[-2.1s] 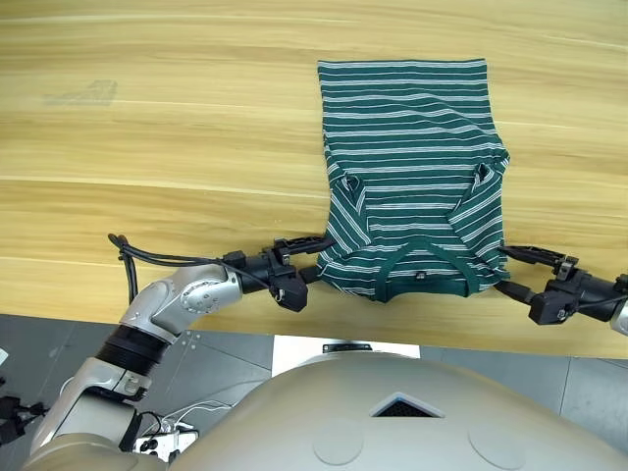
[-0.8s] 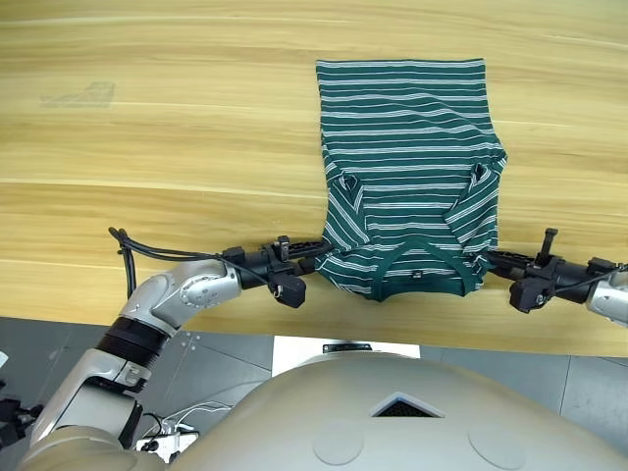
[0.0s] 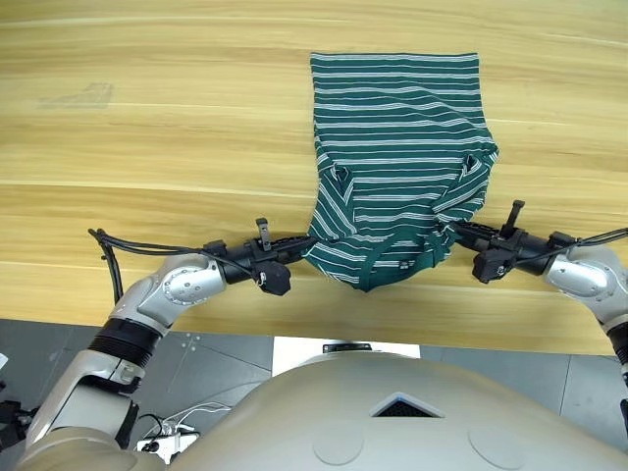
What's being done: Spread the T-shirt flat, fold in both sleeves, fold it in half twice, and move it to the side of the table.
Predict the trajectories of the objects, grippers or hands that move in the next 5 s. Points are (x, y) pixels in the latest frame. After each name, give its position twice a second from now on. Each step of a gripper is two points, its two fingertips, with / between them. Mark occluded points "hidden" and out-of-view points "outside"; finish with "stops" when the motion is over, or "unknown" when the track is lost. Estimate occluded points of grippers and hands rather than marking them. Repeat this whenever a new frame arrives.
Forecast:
green striped T-shirt: (398, 166) (389, 187) (389, 164) (390, 141) (391, 118) (391, 118) (391, 118) (387, 123) (394, 143) (395, 147) (398, 142)
left gripper: (318, 239)/(316, 243) (303, 265)/(301, 269) (302, 204)/(299, 206) (301, 143)/(296, 143) (299, 82)/(293, 80) (315, 108)/(279, 69) (342, 126)/(309, 89) (334, 143)/(299, 122) (375, 255)/(342, 228) (360, 167)/(322, 127) (352, 152)/(319, 120)
right gripper: (447, 226)/(448, 232) (477, 257)/(476, 264) (469, 194)/(471, 198) (462, 131)/(466, 131) (454, 69)/(461, 65) (451, 36)/(494, 26) (506, 45)/(553, 45) (531, 40)/(581, 42) (506, 52)/(554, 50) (493, 81)/(539, 78) (481, 87)/(526, 84)

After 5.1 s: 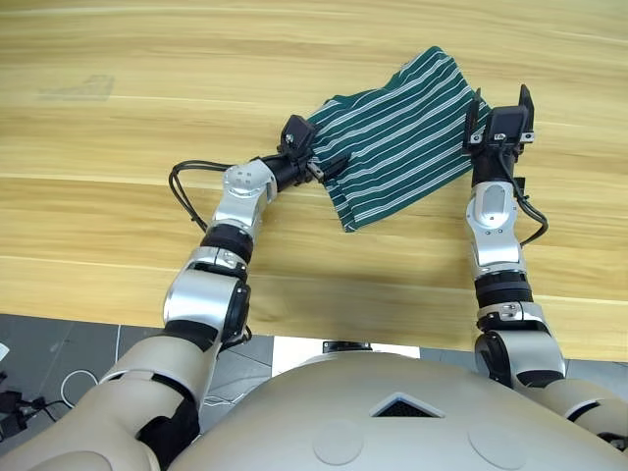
green striped T-shirt: (398, 140) (398, 160) (398, 160) (398, 160) (395, 167) (383, 201) (383, 198) (390, 184) (398, 170) stops
left gripper: (351, 155)/(321, 126) (346, 272)/(313, 248) (344, 201)/(306, 180) (339, 152)/(304, 124) (344, 178)/(314, 155) (333, 238)/(297, 222) (322, 188)/(277, 173) (323, 142)/(272, 126) (291, 145)/(270, 151) (250, 159)/(263, 199) (296, 190)/(290, 226)
right gripper: (479, 87)/(523, 83) (479, 88)/(523, 83) (569, 152)/(613, 154) (514, 147)/(557, 145) (498, 129)/(542, 128) (496, 128)/(539, 122) (439, 167)/(478, 148) (423, 184)/(459, 170) (478, 153)/(515, 135) (520, 161)/(543, 153) (462, 212)/(457, 241)

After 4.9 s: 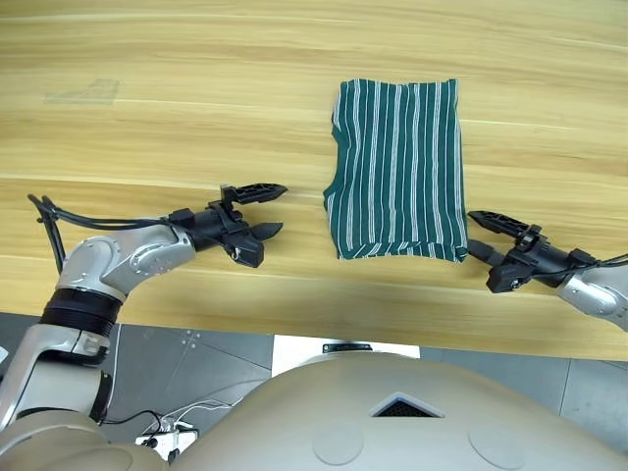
green striped T-shirt: (398, 170) (392, 169) (395, 169) (397, 169) (397, 169) (397, 167) (396, 166) (394, 162) (384, 179) (367, 228) (360, 207)
left gripper: (289, 188)/(284, 225) (326, 197)/(315, 233) (342, 198)/(328, 235) (358, 203)/(345, 238) (359, 207)/(348, 237) (355, 216)/(349, 232) (353, 221)/(350, 228) (350, 216)/(347, 222) (343, 240)/(341, 245) (330, 307)/(328, 312) (314, 227)/(315, 236)
right gripper: (467, 213)/(460, 241) (440, 208)/(443, 238) (464, 225)/(459, 251) (455, 217)/(449, 247) (436, 216)/(435, 245) (432, 227)/(434, 242) (430, 234)/(433, 240) (421, 227)/(424, 234) (418, 240)/(420, 247) (424, 282)/(426, 289) (413, 215)/(413, 227)

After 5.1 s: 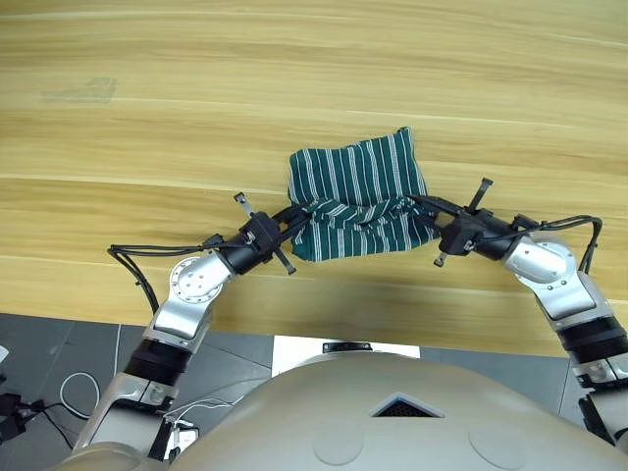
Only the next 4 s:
green striped T-shirt: (359, 199) (357, 169) (354, 151) (350, 150) (382, 141) (549, 165) (618, 186) (621, 205) (624, 221)
left gripper: (310, 204)/(312, 213) (311, 173)/(297, 169) (308, 151)/(279, 140) (298, 141)/(257, 132) (262, 127)/(220, 122) (182, 151)/(148, 168) (180, 135)/(140, 154) (232, 93)/(176, 100) (273, 59)/(205, 57)
right gripper: (410, 196)/(409, 209) (387, 131)/(400, 127) (362, 106)/(386, 87) (336, 140)/(363, 112) (362, 145)/(387, 118) (546, 171)/(558, 142) (574, 159)/(589, 135) (497, 121)/(527, 106) (435, 90)/(477, 83)

